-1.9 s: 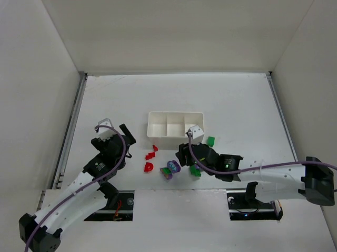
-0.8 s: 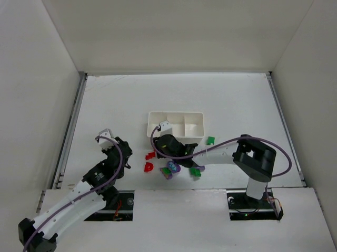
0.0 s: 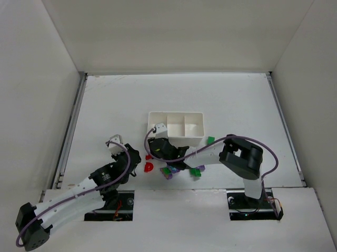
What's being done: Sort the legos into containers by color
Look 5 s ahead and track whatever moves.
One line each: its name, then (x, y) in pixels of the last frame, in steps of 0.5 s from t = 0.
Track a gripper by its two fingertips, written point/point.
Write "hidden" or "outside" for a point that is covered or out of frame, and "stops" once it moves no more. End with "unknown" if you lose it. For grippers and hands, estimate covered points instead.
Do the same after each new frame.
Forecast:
small red curved lego: hidden hidden (155, 133) (159, 125) (156, 132) (155, 135) stops
red half-round lego: (148, 167) (148, 167) (148, 167) hidden hidden hidden hidden hidden hidden hidden (153, 128)
robot's left gripper: (132, 153)/(137, 151) (131, 156)/(137, 153) (137, 164)/(145, 162) (140, 168)/(149, 167) (143, 167)/(151, 166) (149, 163)/(152, 163) (144, 165)/(152, 163) (145, 160)/(154, 157) (150, 158)/(153, 157) (146, 156)/(149, 155) (148, 125)/(151, 124)
robot's right gripper: (151, 148)/(159, 145) (152, 147)/(155, 146) (154, 135)/(157, 134) (158, 127)/(161, 126) (155, 125)/(165, 122) (157, 133)/(170, 128) (159, 134)/(174, 130) (158, 136)/(172, 132) (161, 136)/(175, 131) (172, 130)/(182, 128) (172, 137)/(176, 136)

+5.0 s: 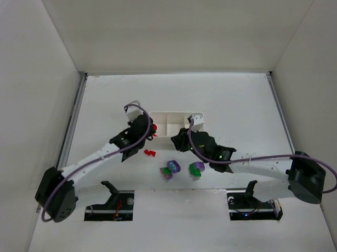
red half-round lego: (153, 128) (159, 126) (161, 125) (161, 125) (161, 125) hidden (161, 125) stops
small red square lego: (153, 153) (153, 153) hidden hidden (156, 147) (156, 130) (155, 132) (155, 134) (155, 134) hidden (155, 132)
small red wedge lego: (147, 152) (147, 152) (147, 152) (147, 152) (147, 152) (147, 152) hidden hidden hidden hidden (156, 131)
robot's left gripper: (148, 125)/(151, 124) (151, 119)/(159, 117) (133, 137)/(141, 134) (130, 153)/(138, 149) (132, 155)/(140, 151) (139, 154)/(147, 150) (140, 155)/(148, 151) (144, 151)/(149, 149) (143, 148)/(147, 147) (152, 121)/(155, 120) (151, 120)/(161, 118)
robot's right gripper: (172, 137)/(176, 136) (159, 152)/(166, 148) (152, 156)/(160, 151) (150, 155)/(157, 150) (157, 152)/(160, 150) (156, 131)/(160, 129) (158, 127)/(169, 123) (162, 139)/(172, 134) (169, 135)/(179, 132) (177, 136)/(182, 134) (176, 152)/(187, 147)

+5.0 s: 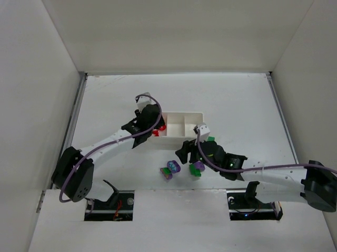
rounded purple lego with blue print: (174, 166) (174, 166) (172, 163) (171, 150) (172, 136) (172, 136) (172, 134) (173, 133) (179, 126) (176, 131) (174, 133)
flat green lego: (166, 172) (166, 172) (165, 169) (163, 154) (163, 138) (163, 137) (163, 134) (163, 133) (159, 134) (164, 138) (162, 137)
purple square lego: (168, 176) (168, 176) (167, 173) (165, 162) hidden hidden hidden hidden hidden (162, 143) (160, 143)
robot's left gripper: (151, 120)/(161, 118) (146, 130)/(156, 127) (139, 145)/(149, 141) (143, 142)/(154, 139) (154, 145)/(167, 143) (158, 140)/(169, 138) (159, 138)/(167, 135) (161, 136)/(166, 135) (153, 136)/(158, 134) (157, 139)/(163, 138) (156, 139)/(160, 137)
robot's right gripper: (176, 152)/(187, 147) (172, 167)/(182, 163) (171, 165)/(176, 164) (170, 149)/(175, 149) (171, 136)/(175, 136) (171, 136)/(175, 136) (172, 135)/(176, 134) (172, 134)/(176, 134) (181, 124)/(185, 124) (175, 121)/(185, 121) (176, 143)/(181, 139)

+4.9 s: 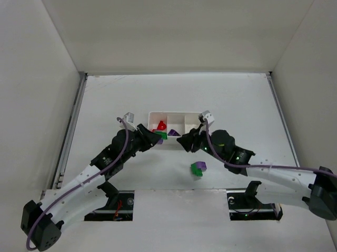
flat green lego: (161, 135) (168, 149) (168, 155) (166, 158) (166, 159) (166, 159) (166, 159) (166, 158) (167, 150) (169, 143) (170, 141)
purple square lego: (160, 141) (164, 155) (165, 161) (163, 165) (163, 166) (163, 166) (163, 166) (163, 164) (164, 155) (166, 148) (167, 146)
robot's left gripper: (156, 138)/(160, 136) (163, 151)/(167, 149) (164, 158)/(168, 156) (162, 161)/(166, 159) (161, 162)/(165, 160) (162, 162)/(165, 160) (162, 162)/(166, 160) (160, 161)/(168, 158) (157, 151)/(165, 149) (162, 151)/(169, 150) (164, 143)/(167, 143)
robot's right gripper: (177, 138)/(182, 135) (168, 159)/(176, 148) (168, 162)/(173, 154) (168, 165)/(171, 160) (167, 167)/(170, 161) (167, 169)/(170, 163) (167, 168)/(170, 162) (166, 168)/(169, 162) (169, 157)/(173, 153) (168, 153)/(172, 150) (168, 151)/(173, 148)

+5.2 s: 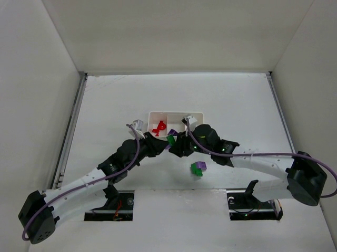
flat green lego: (171, 140) (174, 138) (181, 128) (193, 117) (188, 126) (191, 133) stops
purple square lego: (168, 145) (171, 143) (169, 143) (170, 140) (172, 131) (175, 127) stops
green square lego: hidden hidden (211, 141) (211, 141) (211, 141) (211, 141) hidden hidden hidden hidden (202, 138)
green lego brick: hidden hidden (210, 143) (210, 143) (210, 143) (210, 143) hidden hidden hidden hidden (201, 139)
robot's left gripper: (165, 142)/(167, 142) (166, 139)/(169, 139) (163, 142)/(165, 141) (164, 138)/(167, 138) (167, 130)/(169, 129) (170, 122)/(174, 122) (170, 120)/(176, 119) (169, 119)/(177, 119) (166, 129)/(174, 129) (168, 130)/(176, 130) (171, 132)/(181, 130)
robot's right gripper: (169, 150)/(173, 148) (172, 146)/(176, 144) (178, 137)/(181, 135) (188, 125)/(193, 125) (191, 122)/(199, 122) (198, 135)/(204, 135) (205, 140)/(217, 141) (208, 144)/(218, 145) (206, 141)/(215, 143) (209, 140)/(214, 141) (201, 139)/(207, 139)

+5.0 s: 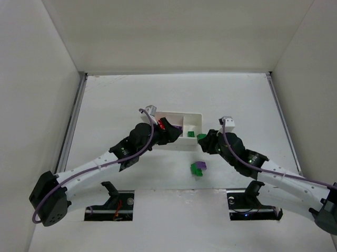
green square lego: (202, 138) (192, 145) (188, 148) (187, 147) (187, 144) (191, 140) (189, 133) stops
green lego brick: (201, 139) (191, 144) hidden hidden (183, 140) (173, 132) hidden hidden hidden (193, 132) (193, 132)
robot's left gripper: (171, 132)/(181, 131) (179, 142)/(189, 141) (185, 142)/(191, 142) (184, 140)/(189, 139) (175, 133)/(180, 131) (169, 131)/(174, 129) (172, 133)/(177, 132) (183, 125)/(188, 125) (187, 123)/(196, 123) (180, 124)/(190, 124) (169, 150)/(179, 151)
robot's right gripper: (200, 140)/(205, 140) (189, 148)/(194, 146) (186, 149)/(190, 146) (185, 147)/(190, 145) (186, 146)/(190, 143) (190, 139)/(195, 138) (191, 123)/(202, 122) (207, 136)/(212, 136) (197, 155)/(211, 153) (195, 162)/(208, 161) (192, 166)/(208, 166)

